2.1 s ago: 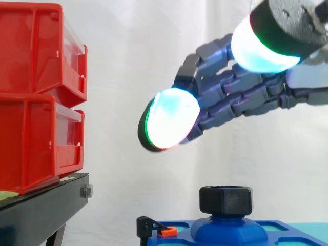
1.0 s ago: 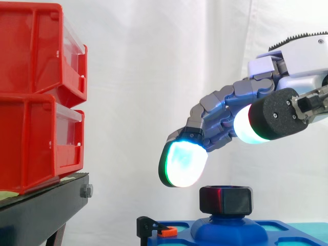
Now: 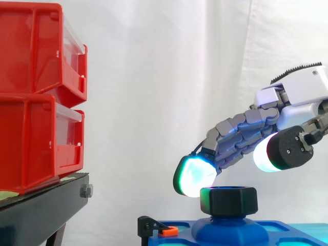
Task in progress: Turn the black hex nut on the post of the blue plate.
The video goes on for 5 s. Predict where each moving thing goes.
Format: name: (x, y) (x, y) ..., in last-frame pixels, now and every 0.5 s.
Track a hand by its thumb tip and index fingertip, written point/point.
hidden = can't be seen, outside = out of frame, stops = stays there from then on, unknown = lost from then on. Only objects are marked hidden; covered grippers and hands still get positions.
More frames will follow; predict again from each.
five-fingered robot hand: (260, 161)/(194, 193) (263, 151)/(206, 186) (249, 115)/(185, 156) (248, 121)/(177, 166) (264, 149)/(190, 200) (270, 164)/(201, 206) (271, 163)/(198, 197) (270, 158)/(194, 187) (264, 136)/(195, 171) (258, 114)/(195, 155) (257, 124)/(192, 168)

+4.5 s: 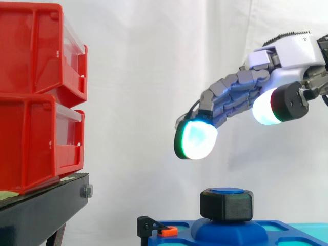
five-fingered robot hand: (258, 114)/(195, 155) (257, 124)/(192, 168) (256, 135)/(188, 180) (255, 145)/(184, 193) (264, 152)/(196, 197) (271, 153)/(197, 191) (273, 152)/(211, 193) (259, 126)/(197, 168) (245, 113)/(175, 160) (246, 127)/(172, 177) (254, 150)/(183, 197)

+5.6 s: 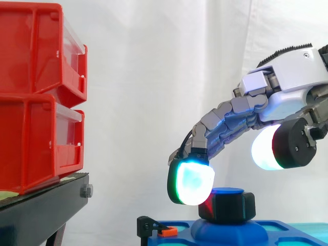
five-fingered robot hand: (258, 158)/(193, 201) (262, 158)/(193, 199) (267, 159)/(195, 196) (262, 152)/(189, 193) (254, 142)/(180, 189) (251, 141)/(177, 189) (254, 151)/(186, 195) (258, 160)/(195, 201) (261, 161)/(195, 198) (267, 161)/(198, 195) (265, 175)/(189, 193)

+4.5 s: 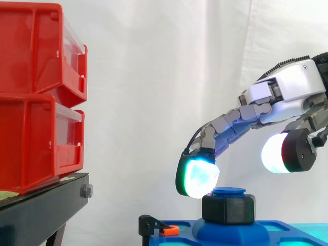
five-fingered robot hand: (267, 161)/(198, 195) (265, 175)/(189, 193) (261, 190)/(179, 191) (254, 206)/(178, 202) (255, 219)/(183, 213) (257, 221)/(188, 216) (253, 221)/(189, 216) (251, 220)/(189, 215) (249, 191)/(181, 195) (286, 140)/(208, 162) (321, 49)/(252, 71)

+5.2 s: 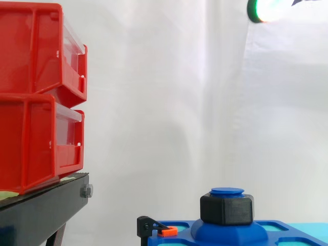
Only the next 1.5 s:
five-fingered robot hand: (327, 3)/(268, 18) (327, 74)/(305, 89) (327, 47)/(304, 75) (327, 20)/(302, 60)

